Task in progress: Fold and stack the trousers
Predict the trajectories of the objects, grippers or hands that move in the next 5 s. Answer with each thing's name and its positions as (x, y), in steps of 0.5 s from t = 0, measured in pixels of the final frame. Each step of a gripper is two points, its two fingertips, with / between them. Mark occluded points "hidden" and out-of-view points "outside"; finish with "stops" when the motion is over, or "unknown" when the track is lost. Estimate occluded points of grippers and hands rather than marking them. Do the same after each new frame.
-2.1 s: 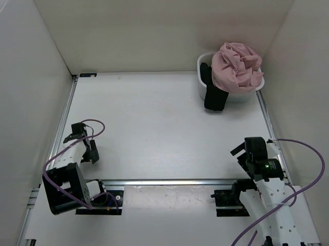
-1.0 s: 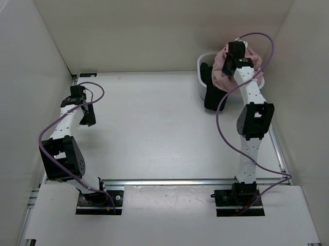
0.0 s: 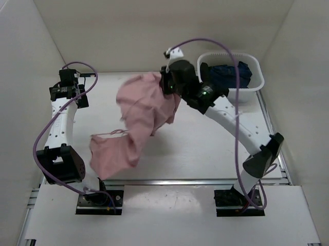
pink trousers: (137, 124) (152, 132) (154, 135) (151, 132) (152, 122) (155, 128) (157, 141) (157, 142) (158, 139) (160, 134) (158, 133)
robot's left gripper: (61, 109)/(80, 106) (76, 120)/(94, 119) (83, 154)/(99, 159) (89, 159)/(89, 159) (65, 129)/(65, 129) (73, 157)/(80, 156) (77, 149)/(93, 148) (91, 154)/(91, 154) (76, 134)/(76, 134) (89, 152)/(105, 150) (106, 145)/(106, 145)
robot's right gripper: (161, 81)/(162, 81) (179, 99)/(194, 99) (151, 95)/(166, 93) (160, 108)/(160, 108) (183, 78)/(184, 78) (207, 149)/(223, 157) (205, 127)/(221, 136) (204, 119)/(216, 125) (208, 99)/(208, 99) (210, 121)/(210, 121) (214, 126)/(214, 126)

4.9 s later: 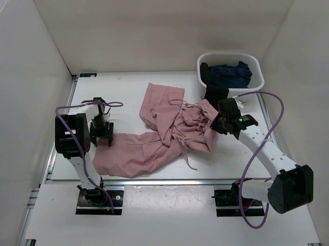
pink trousers: (160, 135) (152, 127) (150, 128) (147, 128) (145, 127) (151, 119) (154, 147) (154, 147) (154, 147) (152, 148) (147, 149)
robot's left gripper: (98, 146)/(110, 146) (80, 125)/(82, 125) (61, 142)/(78, 139) (52, 152)/(69, 146) (66, 154)/(66, 154) (60, 155)/(60, 155) (56, 177)/(70, 173) (73, 98)/(91, 97) (132, 105)/(145, 108) (120, 118)/(120, 118) (96, 122)/(112, 122)
robot's right gripper: (212, 127)/(212, 127) (217, 134)/(225, 145) (217, 140)/(228, 153) (202, 118)/(216, 126) (210, 136)/(211, 137) (230, 124)/(230, 124) (235, 159)/(243, 175) (223, 115)/(234, 127) (198, 119)/(210, 128) (209, 129)/(209, 129) (217, 130)/(217, 130)

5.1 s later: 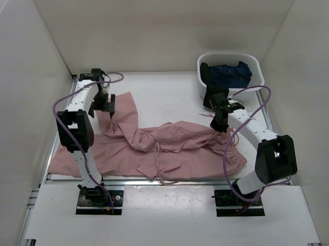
pink trousers: (146, 150) (146, 150) (151, 144) (146, 147) (146, 148) (146, 148) (146, 148) (153, 140) (153, 150) (150, 156) (149, 156)
robot's left gripper: (94, 118)/(111, 118) (94, 113)/(107, 110) (77, 99)/(77, 99) (73, 150)/(86, 145) (79, 102)/(95, 99) (95, 108)/(109, 108) (107, 118)/(109, 118) (77, 91)/(77, 91) (65, 159)/(65, 158) (57, 158)/(57, 158) (46, 139)/(46, 139)
robot's right gripper: (217, 130)/(217, 130) (217, 129)/(217, 129) (233, 116)/(233, 116) (231, 124)/(231, 124) (231, 129)/(231, 129) (229, 133)/(229, 133) (229, 133)/(229, 133) (237, 114)/(237, 114) (233, 156)/(233, 156) (231, 158)/(231, 158) (227, 152)/(227, 152)

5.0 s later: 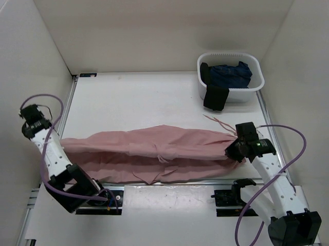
pink trousers: (149, 156) (148, 157) (150, 155) (160, 146) (165, 133) (165, 134) (175, 137) (163, 138) stops
robot's left gripper: (46, 144)/(47, 143) (43, 183)/(53, 174) (54, 163)/(64, 157) (74, 145)/(83, 144) (81, 137)/(92, 137) (80, 139)/(92, 139) (86, 131)/(100, 133) (101, 137)/(114, 141) (100, 136)/(113, 140) stops
robot's right gripper: (227, 154)/(227, 154) (232, 160)/(244, 171) (224, 153)/(226, 155) (235, 150)/(235, 150) (238, 124)/(251, 137) (235, 136)/(242, 147) (268, 139)/(268, 139) (184, 129)/(184, 129) (165, 142)/(180, 138) (187, 141)/(187, 141) (191, 127)/(208, 131)

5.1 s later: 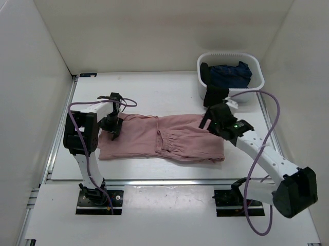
pink trousers: (162, 138) (173, 138) (189, 134) (194, 130) (186, 132) (183, 131) (179, 134) (176, 135) (175, 136) stops
robot's left gripper: (98, 136)/(112, 139) (98, 134)/(113, 137) (98, 125)/(114, 127) (97, 127)/(113, 129) (95, 129)/(111, 130) (96, 127)/(113, 129) (112, 120)/(127, 122) (146, 99)/(159, 102) (155, 106)/(155, 106) (145, 104)/(157, 106) (148, 115)/(159, 116)
robot's right gripper: (202, 125)/(218, 132) (210, 151)/(212, 152) (241, 117)/(242, 117) (172, 126)/(173, 126) (155, 131)/(171, 126) (174, 137)/(174, 137) (164, 145)/(165, 144) (153, 147)/(162, 138) (155, 149)/(155, 149) (154, 153)/(154, 153) (158, 153)/(158, 153)

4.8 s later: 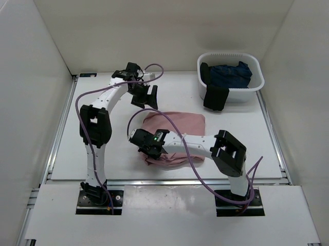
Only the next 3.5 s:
pink trousers: (173, 138) (173, 135) (170, 132) (168, 130) stops
robot's left gripper: (146, 109)/(158, 109) (153, 118)/(153, 118) (150, 113)/(150, 113) (141, 96)/(155, 99) (145, 123)/(147, 124) (137, 141)/(140, 142) (114, 110)/(130, 114) (46, 140)/(63, 132)
robot's right gripper: (157, 153)/(157, 153) (159, 150)/(159, 150) (156, 149)/(157, 146) (160, 145)/(170, 135) (193, 136)/(193, 136) (192, 142)/(192, 142) (200, 121)/(218, 125) (238, 133)/(257, 142)

